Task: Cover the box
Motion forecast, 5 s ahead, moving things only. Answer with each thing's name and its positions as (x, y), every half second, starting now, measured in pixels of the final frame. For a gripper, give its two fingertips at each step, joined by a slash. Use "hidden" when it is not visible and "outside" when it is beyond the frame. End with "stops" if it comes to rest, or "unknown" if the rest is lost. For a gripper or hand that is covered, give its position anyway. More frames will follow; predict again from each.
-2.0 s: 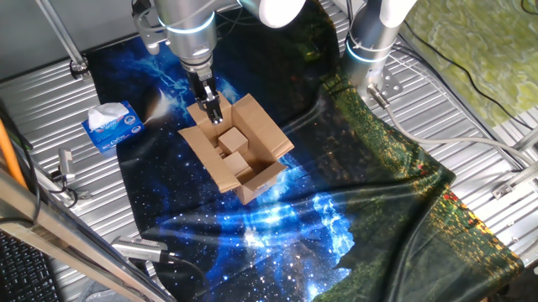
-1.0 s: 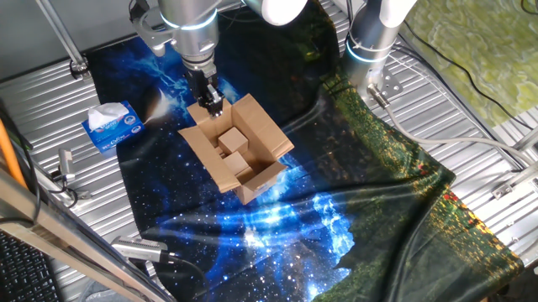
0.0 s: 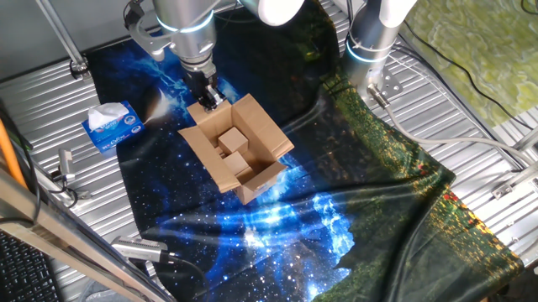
gripper: (208, 111)/(208, 111) (208, 110)/(208, 110) (208, 105)/(208, 105) (201, 97)/(201, 97) (186, 94)/(186, 94) (187, 98)/(187, 98) (195, 103)/(195, 103) stops

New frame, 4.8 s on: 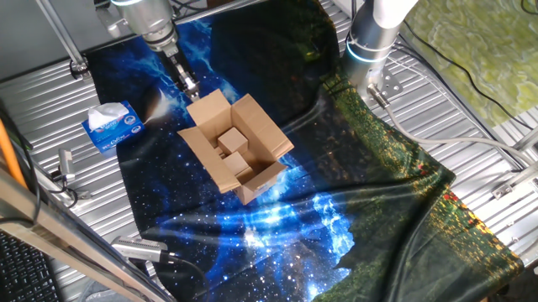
gripper: (196, 102)/(196, 102) (197, 101)/(197, 101) (203, 106)/(203, 106) (206, 112)/(206, 112) (208, 119)/(208, 119) (209, 121)/(209, 121) (212, 125)/(212, 125) (212, 128)/(212, 128) (213, 129)/(213, 129) (211, 125)/(211, 125) (211, 123)/(211, 123)

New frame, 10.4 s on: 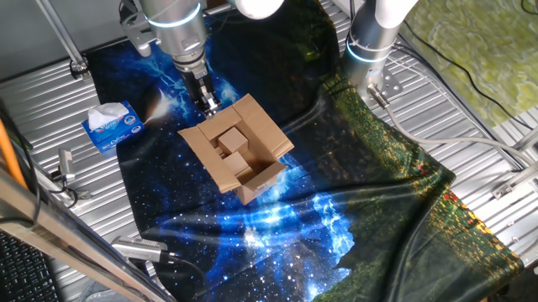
gripper: (209, 118)/(209, 118) (208, 114)/(208, 114) (208, 114)/(208, 114) (209, 114)/(209, 114) (216, 119)/(216, 119) (230, 136)/(230, 136) (231, 140)/(231, 140) (231, 140)/(231, 140) (231, 140)/(231, 140) (233, 140)/(233, 140) (246, 149)/(246, 149)

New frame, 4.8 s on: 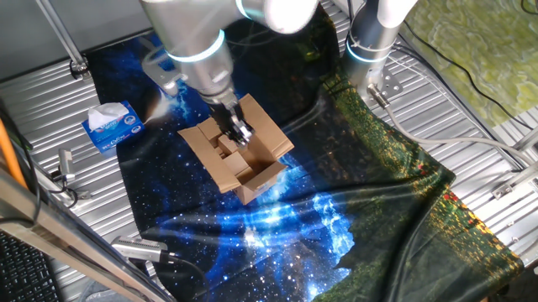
gripper: (240, 144)/(240, 144) (257, 158)/(257, 158) (270, 175)/(270, 175) (274, 181)/(274, 181) (274, 184)/(274, 184) (275, 185)/(273, 183) (277, 185)/(271, 180) (277, 185)/(272, 179) (277, 183)/(270, 176) (278, 185)/(267, 174) (274, 179)/(267, 172)

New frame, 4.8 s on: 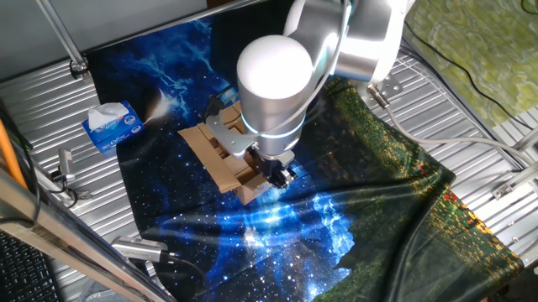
gripper: (276, 184)/(266, 173) (274, 179)/(267, 173) (274, 179)/(267, 172) (274, 179)/(267, 172) (274, 179)/(267, 172) (265, 166)/(260, 161) (262, 164)/(256, 159) (256, 159)/(250, 155) stops

